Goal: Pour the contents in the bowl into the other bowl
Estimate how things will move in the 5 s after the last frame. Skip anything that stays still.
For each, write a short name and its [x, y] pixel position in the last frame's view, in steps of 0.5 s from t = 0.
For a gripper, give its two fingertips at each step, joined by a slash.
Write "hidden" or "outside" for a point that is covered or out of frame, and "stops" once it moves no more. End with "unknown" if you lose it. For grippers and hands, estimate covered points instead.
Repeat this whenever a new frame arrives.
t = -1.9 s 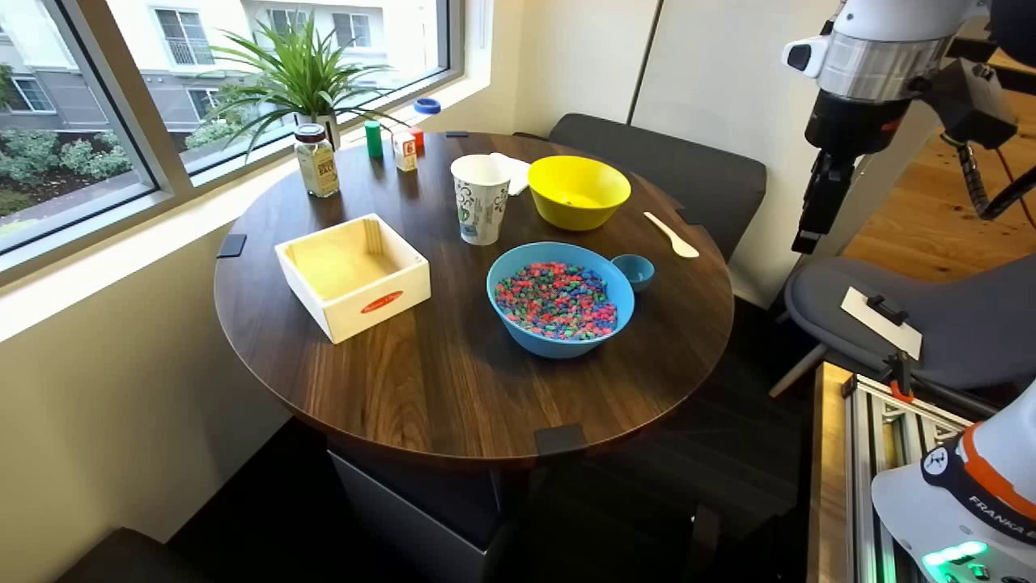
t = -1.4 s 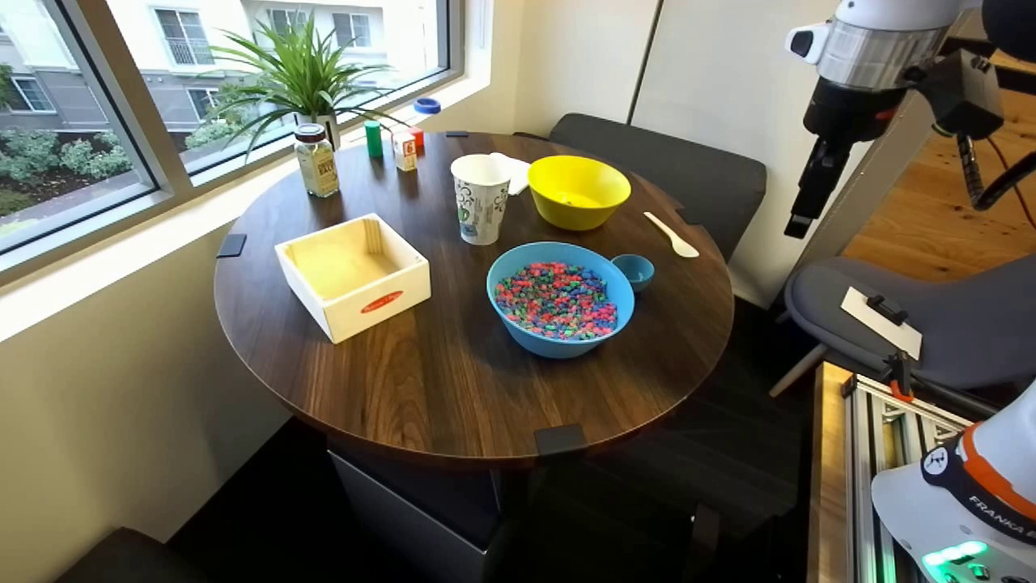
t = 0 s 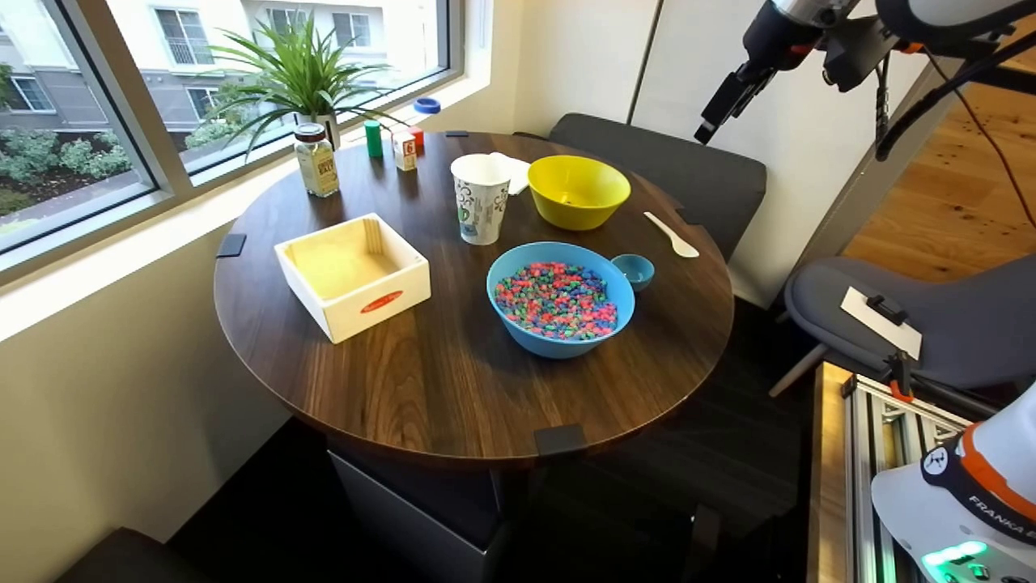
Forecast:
yellow bowl: [578, 191] [578, 191] [578, 191] [578, 191] [578, 191] [578, 191] [569, 188] [557, 183] [554, 178] [558, 169] [564, 157]
small pile of colorful pebbles: [571, 209] [571, 209] [571, 209] [571, 209] [571, 209] [571, 209] [563, 205] [550, 199] [546, 196] [550, 195] hidden
gripper: [730, 113]/[702, 139] [679, 106]/[649, 123] [632, 127]/[605, 139] [613, 140]/[589, 151] [604, 151]/[583, 161] [594, 160]/[577, 169] [580, 168]/[573, 172] [575, 163]/[573, 165] [572, 154]/[571, 155] [577, 147]/[576, 148] [581, 131]/[580, 132]

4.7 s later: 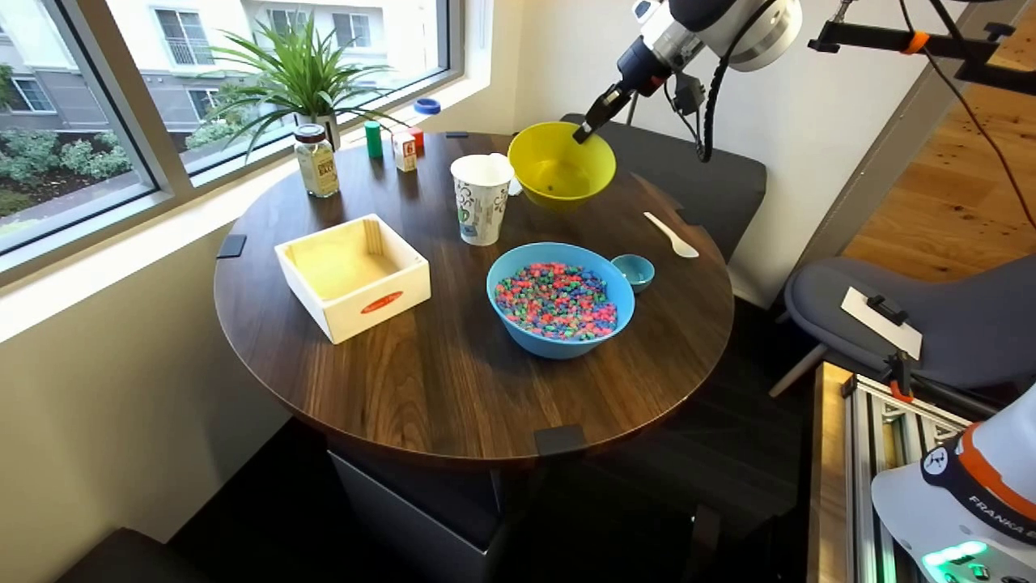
yellow bowl: [562, 165] [569, 155] [581, 157] [597, 170] [593, 185] [589, 198] [587, 198] [589, 190] [597, 179] [602, 169] [594, 159]
small pile of colorful pebbles: [554, 196] hidden hidden [589, 221] [590, 239] [586, 250] [584, 249] [587, 241] [594, 230] [597, 219] [583, 210]
gripper: [579, 141]/[578, 141] [581, 125]/[580, 126] [591, 124]/[591, 125] [602, 130]/[602, 132] [592, 137]/[592, 139] [583, 142]/[583, 145] [583, 142]/[583, 145] [577, 120]/[578, 123] [580, 111]/[581, 115] [579, 93]/[580, 98] [574, 77]/[575, 82]

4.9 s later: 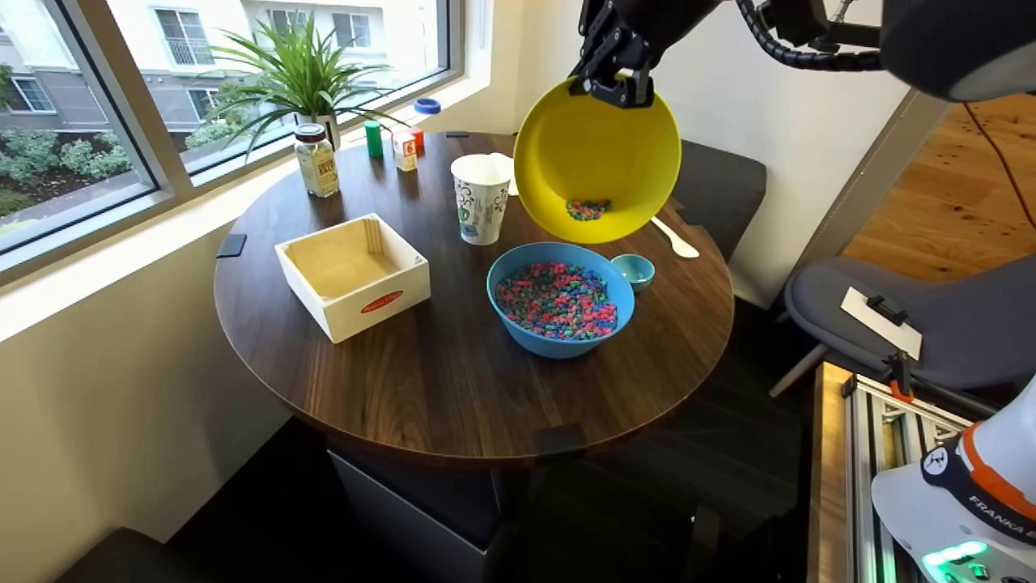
yellow bowl: [597, 159] [585, 159] [586, 165] [589, 160] [590, 159] [591, 156] [591, 147] [583, 141] [583, 134] [588, 123] [591, 117]
small pile of colorful pebbles: [588, 209] [571, 212] [570, 240] [560, 285] stops
gripper: [575, 80]/[576, 86] [565, 76]/[566, 81] [564, 86]/[565, 92] [563, 81]/[564, 86] [555, 80]/[557, 86] [558, 81]/[560, 87] [562, 73]/[564, 79] [554, 68]/[556, 74] [551, 51]/[552, 58] [559, 31]/[560, 37] [581, 27]/[581, 33]

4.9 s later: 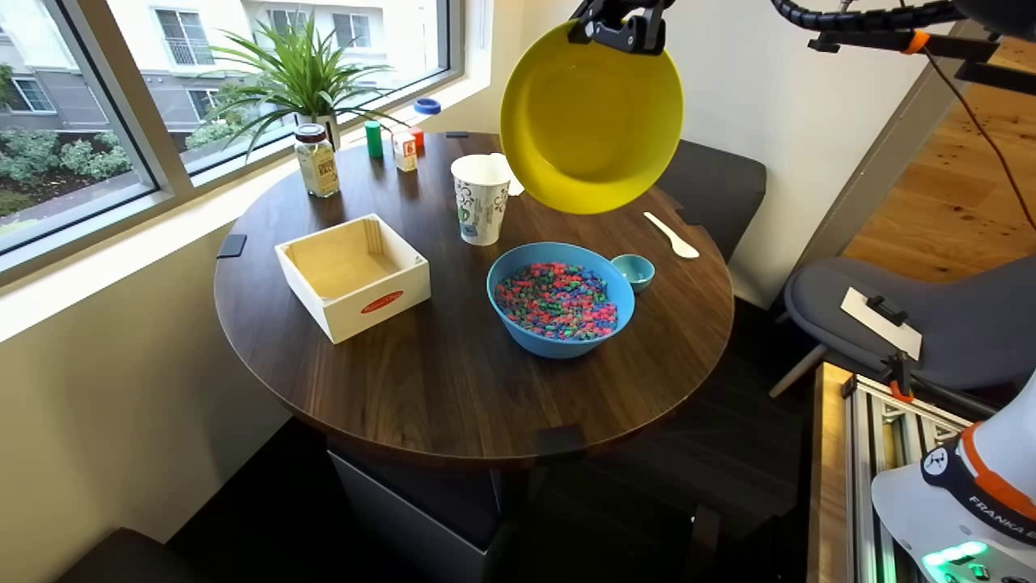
yellow bowl: [591, 115] [592, 122] [592, 128] [603, 116] [612, 116] [618, 131] [619, 135] [613, 147] [597, 164] [584, 178] [577, 187]
gripper: [577, 26]/[577, 31] [587, 42]/[587, 46] [594, 52]/[594, 56] [604, 55]/[603, 58] [636, 72]/[635, 74] [649, 101]/[647, 101] [651, 108]/[649, 108] [649, 119]/[647, 119] [633, 148]/[631, 147] [625, 165]/[622, 165] [618, 177]/[616, 176]

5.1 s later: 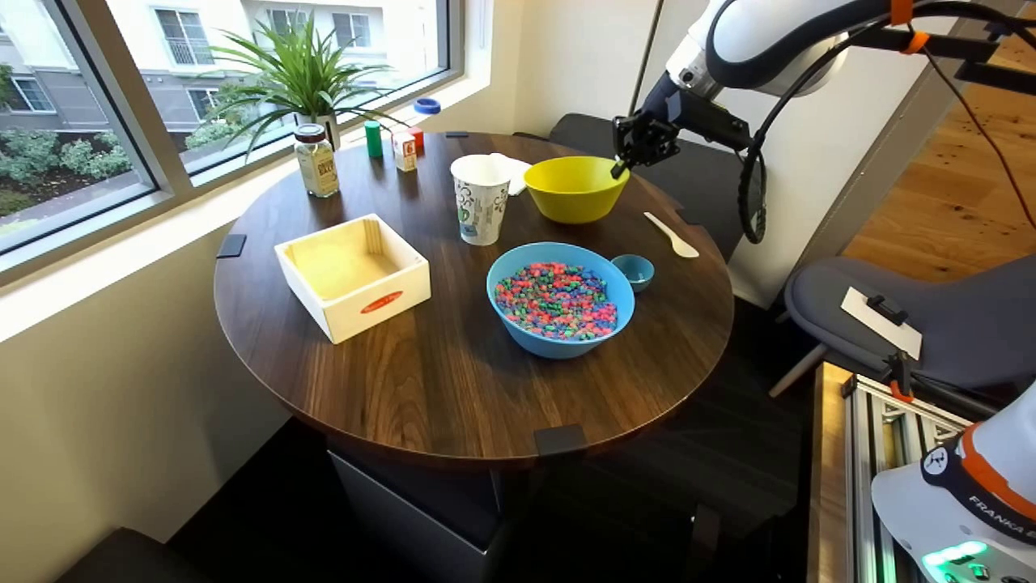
gripper: [617, 177]/[615, 177] [612, 176]/[610, 175] [611, 176]/[609, 175] [613, 178]/[607, 176] [622, 184]/[598, 177] [630, 170]/[590, 156] [630, 153]/[590, 137] [636, 140]/[592, 122] [647, 133]/[598, 115] [649, 119]/[598, 100] [649, 119]/[599, 100]

